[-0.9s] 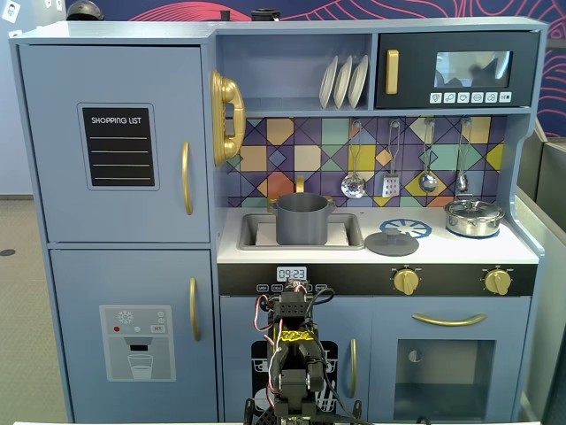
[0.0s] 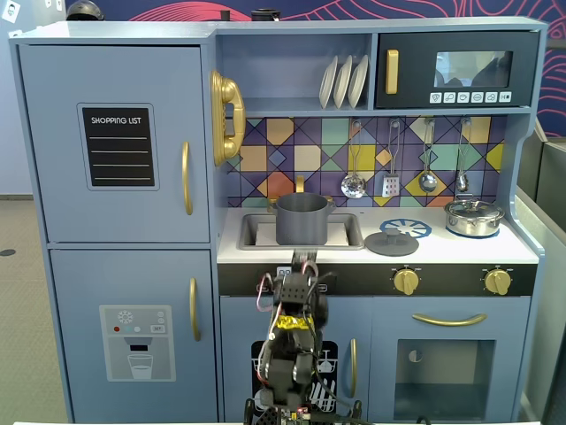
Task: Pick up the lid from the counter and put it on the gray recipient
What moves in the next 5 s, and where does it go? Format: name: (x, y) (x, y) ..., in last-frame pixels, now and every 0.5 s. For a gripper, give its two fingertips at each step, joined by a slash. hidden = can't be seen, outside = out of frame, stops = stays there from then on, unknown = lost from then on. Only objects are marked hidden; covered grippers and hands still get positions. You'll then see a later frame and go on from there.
gray round lid: (392, 243) (392, 243) (392, 243) (393, 242) (394, 242) (391, 236) (376, 206) (341, 193) (312, 197) (304, 200) (302, 200)
black robot gripper: (305, 287)/(313, 288) (338, 271)/(350, 270) (372, 255)/(386, 252) (382, 246)/(395, 244) (386, 240)/(397, 239) (387, 229)/(396, 229) (372, 199)/(381, 200) (336, 185)/(346, 186) (307, 188)/(316, 188) (297, 191)/(310, 191) (293, 194)/(308, 194)

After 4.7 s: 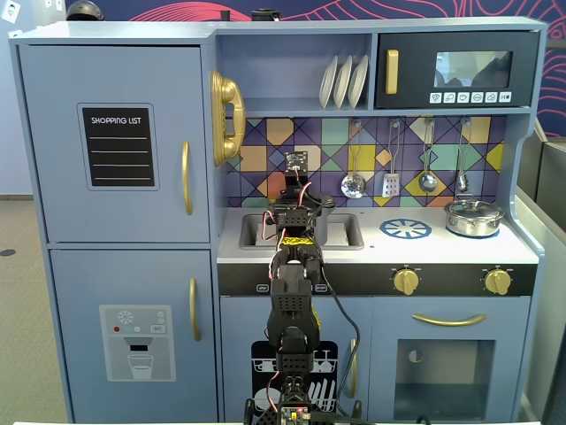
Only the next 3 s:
black robot gripper: (294, 191)/(310, 191) (292, 196)/(307, 196) (290, 202)/(304, 202) (292, 239)/(303, 239) (296, 297)/(303, 297) stops

